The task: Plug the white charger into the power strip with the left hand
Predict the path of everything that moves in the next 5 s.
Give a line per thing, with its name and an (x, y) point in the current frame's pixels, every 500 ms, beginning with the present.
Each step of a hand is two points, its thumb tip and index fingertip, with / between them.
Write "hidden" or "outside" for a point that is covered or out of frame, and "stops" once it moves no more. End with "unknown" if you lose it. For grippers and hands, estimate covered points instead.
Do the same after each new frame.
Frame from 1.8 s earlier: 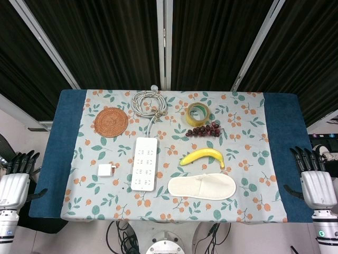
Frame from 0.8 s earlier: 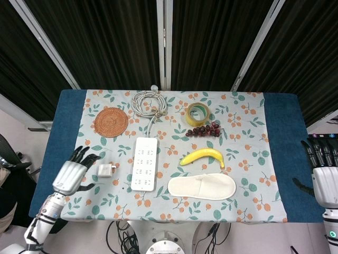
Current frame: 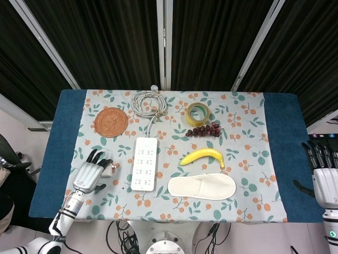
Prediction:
white charger: (106, 170) (106, 170) (105, 171) (105, 171) (103, 170) (99, 163) hidden hidden hidden hidden (108, 159)
left robot hand: (106, 185)/(112, 161) (106, 185)/(112, 161) (105, 184)/(111, 160) (105, 180)/(107, 163) (103, 175)/(103, 164) (96, 168)/(100, 159) (103, 165)/(109, 156) (111, 164)/(118, 155) (113, 164)/(120, 154) (111, 166)/(119, 151) (110, 167)/(115, 151)
right robot hand: (293, 180)/(302, 143) (295, 181)/(304, 144) (295, 182)/(305, 145) (296, 183)/(306, 145) (296, 183)/(306, 145) (296, 183)/(307, 146) (297, 183)/(309, 146) (299, 184)/(312, 147) stops

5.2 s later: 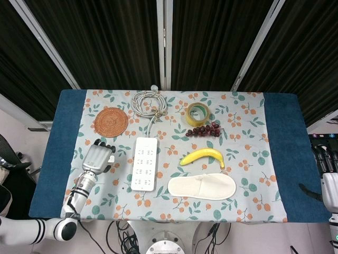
white charger: (108, 159) (108, 159) (107, 158) (118, 155) (142, 154) (144, 157) stops
left robot hand: (110, 166)/(114, 152) (109, 165)/(111, 153) (108, 163)/(110, 153) (119, 160)/(121, 149) (143, 159)/(146, 149) (145, 162)/(148, 152) stops
person's left hand: outside outside outside outside outside outside outside outside (9, 252)/(18, 252) (2, 208)/(11, 211) (3, 184)/(11, 187)

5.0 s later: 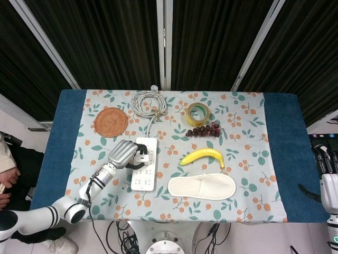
left robot hand: (144, 164)/(146, 153) (144, 164)/(146, 153) (143, 164)/(145, 154) (141, 165)/(147, 154) (141, 167)/(149, 153) (145, 159)/(152, 143) (151, 157)/(154, 151) (156, 156)/(158, 151) (158, 158)/(160, 153) (158, 157)/(160, 153) (155, 156)/(157, 152)
person's left hand: (3, 184)/(11, 187) (8, 173)/(19, 175) (10, 168)/(21, 171) (12, 169)/(22, 173) (14, 170)/(23, 173) (13, 169)/(23, 174) (13, 170)/(22, 174) (12, 170)/(22, 174) (23, 153)/(33, 156) (21, 167)/(33, 168) (16, 164)/(28, 165)
person's right hand: (3, 194)/(11, 195) (10, 180)/(18, 181) (13, 174)/(22, 175) (14, 175)/(23, 176) (15, 176)/(24, 177) (14, 176)/(23, 177) (14, 177)/(23, 178) (14, 176)/(23, 177) (15, 179)/(26, 182) (20, 183)/(31, 184) (12, 182)/(23, 185)

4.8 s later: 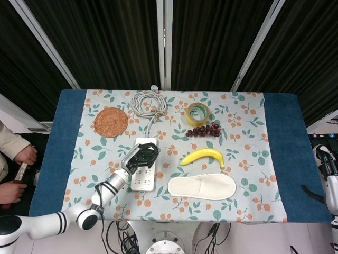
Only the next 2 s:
left robot hand: (155, 156)/(157, 152) (155, 157)/(156, 153) (153, 156)/(154, 152) (137, 148)/(140, 144) (117, 138)/(120, 135)
person's left hand: (21, 164)/(32, 164) (10, 165)/(22, 167) (4, 166)/(15, 170) (7, 163)/(17, 167) (10, 160)/(21, 163)
person's right hand: (15, 182)/(26, 186) (9, 181)/(18, 183) (6, 180)/(14, 182) (5, 175)/(17, 179) (3, 167)/(20, 176)

